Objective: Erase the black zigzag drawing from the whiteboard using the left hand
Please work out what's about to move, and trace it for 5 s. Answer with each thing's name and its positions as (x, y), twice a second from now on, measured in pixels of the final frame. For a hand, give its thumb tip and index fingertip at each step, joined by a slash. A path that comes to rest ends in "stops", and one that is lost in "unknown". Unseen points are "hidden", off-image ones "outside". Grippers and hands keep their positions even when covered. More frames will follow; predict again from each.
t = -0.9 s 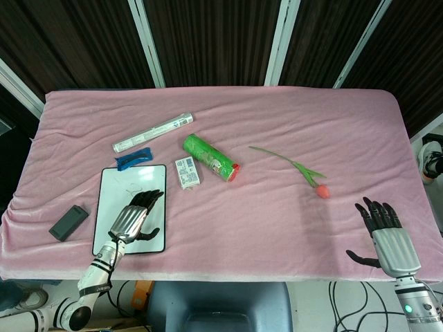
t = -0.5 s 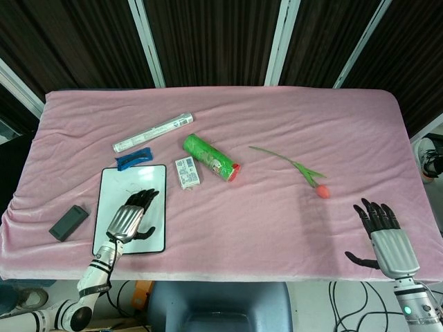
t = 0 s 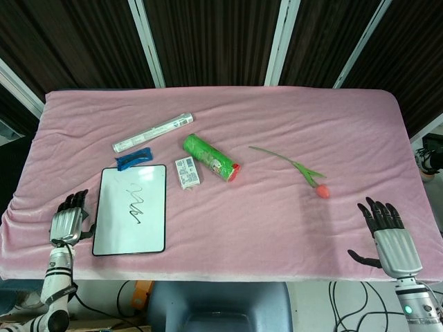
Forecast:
dark rectangular whiteboard eraser: (69, 223) (69, 223) (67, 222) (71, 219) (98, 208) (120, 215) (132, 219) (124, 212) (118, 205) (127, 205) (132, 207)
left robot hand: (94, 225)/(87, 190) (80, 230)/(71, 196) (72, 230)/(64, 205) (76, 227)/(69, 206) (101, 216)/(98, 193) (122, 225)/(121, 202) (133, 229)/(134, 205) (126, 222)/(125, 199) (121, 214)/(118, 191) (129, 216)/(127, 192) (134, 217)/(133, 194)

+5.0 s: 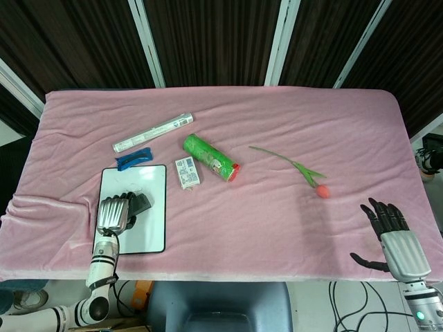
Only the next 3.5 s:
dark rectangular whiteboard eraser: (132, 207) (127, 196) (125, 186) (135, 187) (134, 205) (92, 204) (75, 206) (78, 209)
left robot hand: (134, 217)/(133, 194) (129, 205)/(126, 182) (127, 195)/(124, 173) (138, 197)/(134, 174) (136, 214)/(134, 190) (95, 215)/(91, 189) (80, 215)/(73, 192) (86, 216)/(78, 183)
right robot hand: (351, 254)/(361, 205) (352, 253)/(363, 205) (352, 254)/(363, 205) (354, 254)/(366, 205) (352, 255)/(363, 205) (349, 256)/(359, 207) (345, 258)/(352, 209) (345, 257)/(354, 209)

